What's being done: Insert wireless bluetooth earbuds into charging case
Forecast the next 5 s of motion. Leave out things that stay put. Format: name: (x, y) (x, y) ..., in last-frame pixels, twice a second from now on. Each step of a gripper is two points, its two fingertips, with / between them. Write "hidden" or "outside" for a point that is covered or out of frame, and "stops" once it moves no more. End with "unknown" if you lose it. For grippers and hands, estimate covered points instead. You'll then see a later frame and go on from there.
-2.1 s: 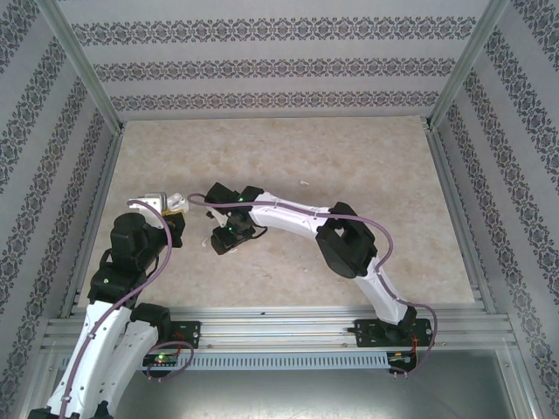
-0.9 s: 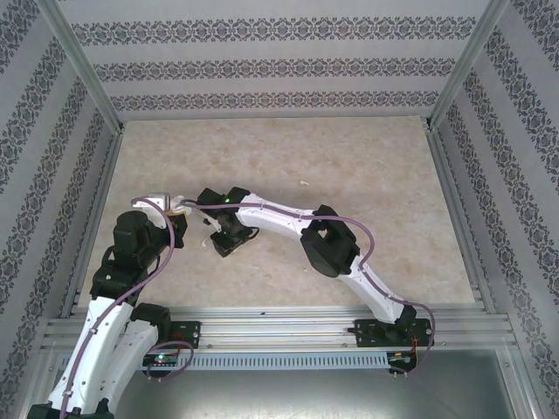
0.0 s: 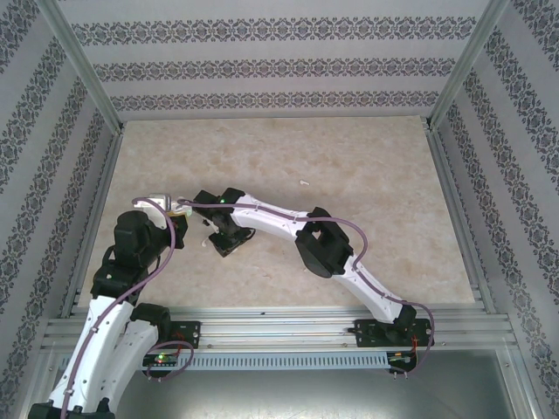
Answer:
white earbud charging case: (182, 207) (193, 205) (228, 191) (262, 185) (277, 175) (288, 177) (304, 182) (314, 189) hidden (297, 194) (295, 189)
robot's left gripper: (181, 215)/(185, 215) (194, 212)/(197, 213) (232, 200)/(235, 201) (267, 192)/(270, 194) (275, 177)/(277, 180) (284, 182)/(286, 185) (303, 189)/(305, 193) (307, 194)/(309, 197) (302, 201)/(305, 204) (297, 200)/(299, 204) (294, 197)/(297, 200)
robot's right gripper: (224, 252)/(231, 247) (236, 252)/(240, 250) (271, 211)/(275, 210) (277, 184)/(281, 185) (284, 183)/(288, 186) (305, 177)/(308, 180) (314, 191)/(317, 194) (293, 193)/(296, 195) (293, 186)/(296, 188) (291, 182)/(294, 184) (289, 186)/(291, 188)

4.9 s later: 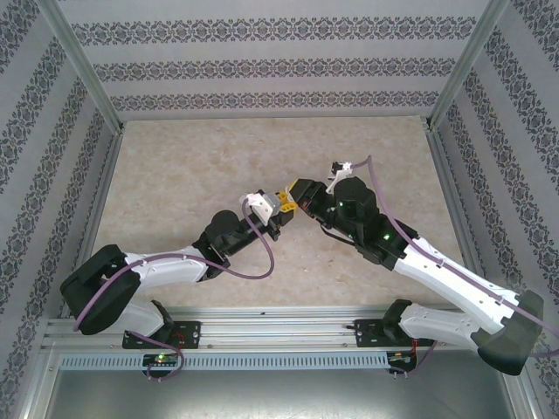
white earbud charging case: (295, 189) (293, 186) (293, 186) (294, 187) (295, 187) (295, 187) (297, 189) (299, 190) (316, 203) (321, 209) (313, 201)
robot's left gripper: (295, 197)/(298, 201) (292, 194)/(295, 197) (292, 193)/(295, 196) (293, 194)/(296, 197) (294, 196)/(297, 199) (294, 195)/(297, 198) (297, 195)/(299, 199) (298, 197)/(301, 200) (312, 208)/(314, 211) (316, 212)/(317, 216) (309, 202)/(310, 205)
robot's right gripper: (289, 184)/(291, 186) (288, 185)/(290, 188) (286, 185)/(287, 188) (286, 186)/(289, 190) (293, 192)/(297, 197) (293, 190)/(300, 196) (291, 185)/(300, 191) (298, 186)/(309, 192) (329, 171)/(339, 177) (317, 187)/(321, 190) (322, 209)/(325, 211)

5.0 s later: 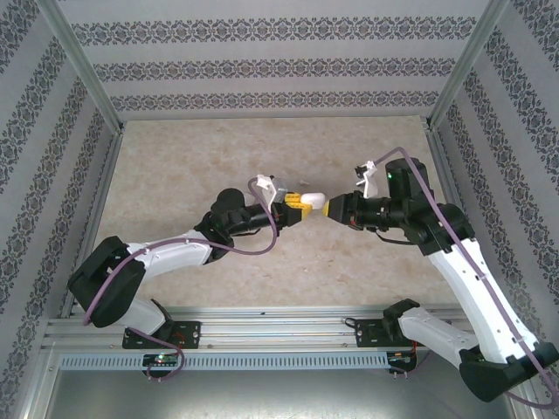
white earbud charging case: (313, 201) (266, 175) (212, 183) (215, 199) hidden hidden hidden (213, 199) stops
robot's left gripper: (309, 202)/(310, 205) (263, 178)/(266, 179) (211, 186)/(213, 185) (214, 201)/(217, 199) (201, 202)/(213, 197) (216, 191)/(230, 194) (229, 195)/(239, 208) (240, 193)/(239, 211) (252, 194)/(246, 214) (254, 185)/(252, 205) (251, 191)/(253, 210)
robot's right gripper: (322, 209)/(325, 210) (326, 210)/(331, 212) (276, 205)/(285, 206) (240, 201)/(250, 201) (256, 219)/(267, 219) (291, 240)/(304, 241) (304, 243)/(317, 245) (305, 244)/(319, 246) (306, 242)/(320, 244) (311, 245)/(325, 247) (313, 245)/(327, 247)

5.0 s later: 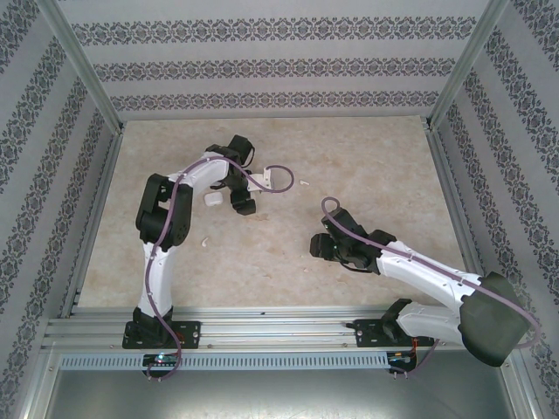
white earbud charging case: hidden hidden (253, 207) (278, 208) (288, 211) (290, 210) (291, 208) (300, 206) (298, 203) stops
robot's left gripper: (251, 191)/(254, 209) (250, 194)/(252, 206) (253, 204)/(255, 214) (282, 205)/(283, 216) (287, 211)/(289, 222) (289, 209)/(291, 220) (288, 208)/(292, 221) (280, 187)/(286, 206) (288, 200)/(289, 215) (296, 203)/(295, 214) (296, 208)/(295, 212)
robot's right gripper: (313, 245)/(327, 247) (313, 241)/(327, 244) (302, 231)/(314, 237) (284, 221)/(293, 228) (285, 212)/(293, 220) (285, 209)/(288, 213) (284, 210)/(287, 212) (299, 202)/(303, 203) (299, 198)/(302, 197) (294, 202)/(296, 200) (293, 203)/(296, 201)

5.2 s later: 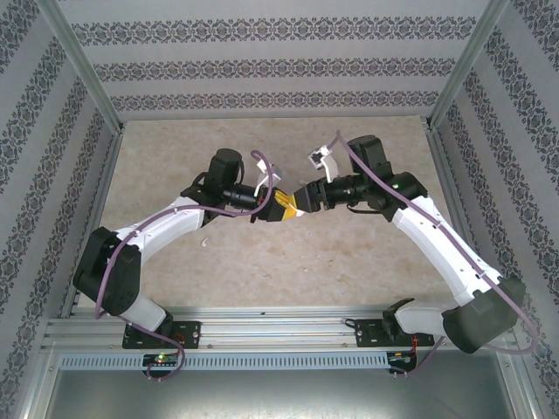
white earbud charging case: (297, 207) (297, 192) (296, 190) (294, 190) (291, 191) (288, 191) (269, 178) (249, 167) (222, 155) (204, 153) (197, 156)
robot's left gripper: (296, 208)/(296, 212) (296, 196)/(297, 199) (294, 194)/(295, 197) (294, 194)/(294, 196) (292, 194)/(292, 196) (286, 196)/(286, 199) (270, 186)/(271, 188) (251, 174)/(252, 176) (219, 157)/(221, 159) (205, 157)/(207, 157) (199, 160)/(201, 160)
robot's right gripper: (290, 198)/(299, 193) (299, 182)/(308, 179) (295, 182)/(302, 179) (293, 184)/(296, 182) (291, 183)/(294, 181) (290, 175)/(295, 176) (289, 175)/(296, 177) (262, 202)/(272, 202) (219, 235)/(229, 233) (194, 230)/(206, 223) (190, 236)/(201, 227)

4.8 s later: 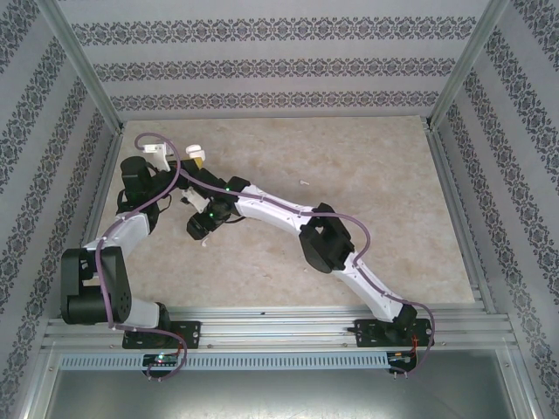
white earbud charging case: (196, 155) (200, 158) (204, 161) (205, 162) (205, 162) (204, 163) (201, 163) (199, 163) (201, 165) (202, 166) (216, 171)
robot's left gripper: (199, 159)/(201, 159) (198, 163)/(200, 162) (206, 165)/(207, 165) (208, 167)/(210, 167) (208, 167)/(209, 167) (207, 166)/(209, 166) (204, 168)/(206, 168) (202, 168)/(203, 167) (203, 169)/(204, 168) (204, 170)/(206, 169) (219, 176)/(220, 175)
robot's right gripper: (191, 233)/(202, 224) (188, 242)/(198, 234) (193, 247)/(201, 240) (200, 248)/(208, 240) (206, 244)/(211, 240) (214, 245)/(217, 243) (186, 247)/(195, 239) (199, 247)/(208, 237) (200, 246)/(204, 242) (231, 248)/(234, 245) (257, 249)/(265, 241)

